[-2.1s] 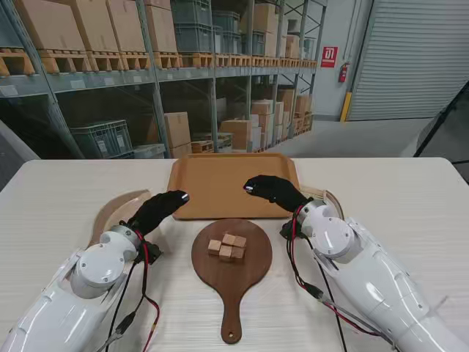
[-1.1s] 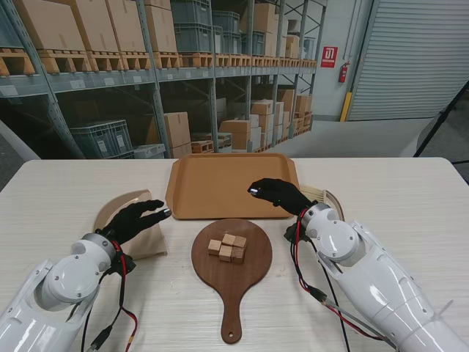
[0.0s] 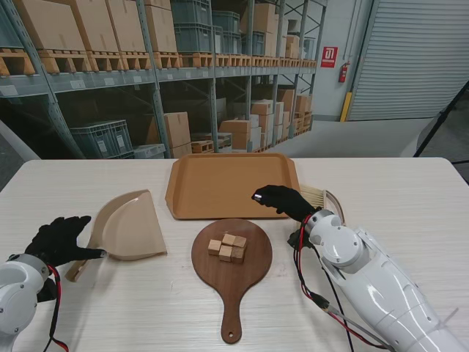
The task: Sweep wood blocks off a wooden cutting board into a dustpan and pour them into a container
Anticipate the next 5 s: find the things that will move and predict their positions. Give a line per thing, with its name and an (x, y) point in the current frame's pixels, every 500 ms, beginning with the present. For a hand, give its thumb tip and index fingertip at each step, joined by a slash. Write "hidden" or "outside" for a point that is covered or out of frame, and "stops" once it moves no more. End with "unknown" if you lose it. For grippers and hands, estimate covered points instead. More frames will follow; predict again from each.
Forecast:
beige dustpan: (126, 229) (126, 229) (126, 229) (125, 229) (124, 230) (125, 231) (118, 233) (114, 236) (133, 243) (143, 257) (151, 260)
left robot hand: (105, 254)/(90, 218) (102, 259)/(89, 226) (101, 260)/(89, 229) (102, 256)/(89, 230) (98, 250)/(87, 233) (97, 249)/(85, 234) (92, 251)/(77, 239) (84, 256)/(70, 243) (98, 264)/(84, 249) (110, 274)/(97, 258) (120, 275)/(109, 258)
right robot hand: (255, 197)/(253, 197) (255, 197)/(253, 197) (254, 198)/(252, 199) (252, 200)/(250, 201) (252, 200)/(250, 202) (253, 202)/(250, 203) (255, 203)/(253, 204) (260, 201)/(258, 202) (270, 194)/(269, 192) (287, 188)/(287, 185) (309, 184)/(311, 181)

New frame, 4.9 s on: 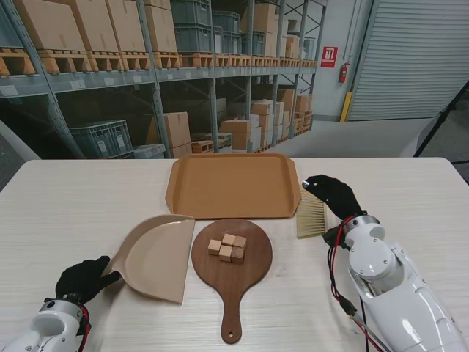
right robot hand: (304, 184)/(306, 180) (332, 185)/(337, 181) (350, 213)/(359, 204) (363, 240)/(374, 227) (360, 256)/(370, 244) (361, 266)/(370, 253) (371, 268)/(374, 251) (383, 268)/(386, 252) (377, 263)/(384, 248) stops

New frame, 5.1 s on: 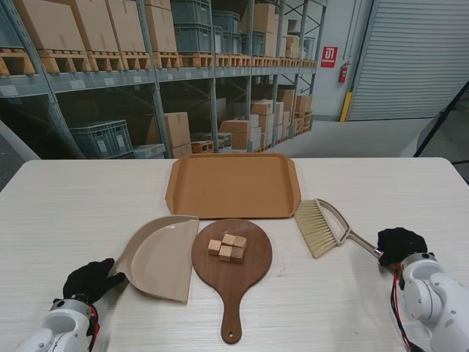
right robot hand: (380, 261)/(380, 247) (378, 260)/(379, 248) (376, 260)/(379, 249) (375, 260)/(378, 249) (371, 265)/(375, 252) (370, 266)/(375, 251) (369, 265)/(374, 250) (371, 266)/(374, 251) (369, 264)/(375, 250) (368, 263)/(379, 245) (367, 267)/(375, 249)

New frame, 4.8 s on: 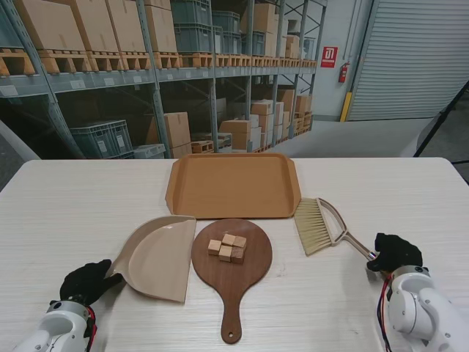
hand brush with wooden handle: (338, 238) (337, 239) (336, 239) (336, 239) (342, 237) (350, 235) (349, 239) (342, 247) (350, 249) (356, 250) (356, 250)
right robot hand: (368, 265)/(377, 248) (364, 269)/(369, 252) (362, 265)/(367, 251) (362, 263)/(367, 248) (361, 262)/(371, 248) (362, 264)/(374, 249) (366, 266)/(376, 251) (375, 267)/(377, 250) (389, 269)/(388, 253) (400, 270)/(400, 253) (415, 272)/(417, 252)

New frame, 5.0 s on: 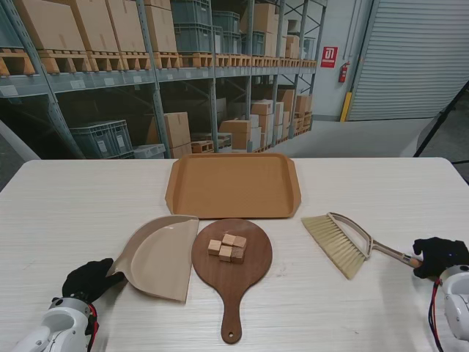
hand brush with wooden handle: (356, 250) (356, 251) (359, 244) (361, 237) (357, 233) (353, 228) (347, 221) (339, 210) (318, 221) (304, 231) (291, 240)
right robot hand: (415, 272)/(417, 252) (418, 272)/(421, 253) (417, 271)/(419, 252) (414, 269)/(416, 251) (404, 267)/(408, 249) (398, 260)/(404, 242) (395, 253)/(401, 235) (388, 246)/(393, 229) (372, 256)/(374, 238) (359, 264)/(361, 245) (347, 269)/(348, 250)

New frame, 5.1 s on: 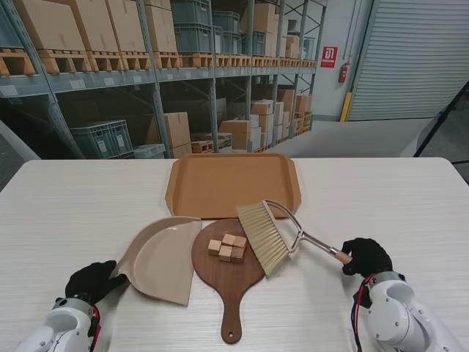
hand brush with wooden handle: (289, 241) (273, 240) (258, 231) (273, 238) (269, 246) (258, 246) (255, 245) (259, 249) (251, 252) (214, 265) (211, 261)
small wood block: (215, 247) (211, 246) (207, 246) (207, 246) (207, 246) (200, 249) (196, 251) (196, 251) (193, 251) (154, 271) (140, 278)
small wood block: (229, 241) (222, 238) (211, 234) (211, 234) (211, 234) (205, 236) (202, 236) (201, 236) (199, 237) (158, 255) (143, 262)
small wood block: (240, 243) (231, 246) (219, 242) (219, 242) (219, 242) (211, 245) (207, 246) (207, 246) (204, 247) (166, 267) (153, 275)
small wood block: (226, 253) (224, 254) (216, 255) (216, 255) (216, 255) (211, 258) (209, 260) (209, 260) (208, 260) (165, 281) (149, 288)
small darker wood block: (237, 254) (235, 259) (229, 261) (229, 261) (229, 261) (222, 265) (218, 268) (218, 268) (215, 270) (176, 288) (162, 295)
left robot hand: (126, 277)/(116, 263) (126, 278)/(116, 263) (127, 280)/(116, 265) (128, 284)/(117, 268) stops
right robot hand: (344, 270)/(345, 251) (327, 267)/(328, 248) (311, 258)/(312, 239) (328, 265)/(329, 246) (325, 271)/(325, 252) (313, 270)/(313, 252) (310, 268)/(310, 250) (314, 274)/(313, 255) (305, 278)/(305, 259) (280, 280)/(275, 260) (278, 277)/(274, 257)

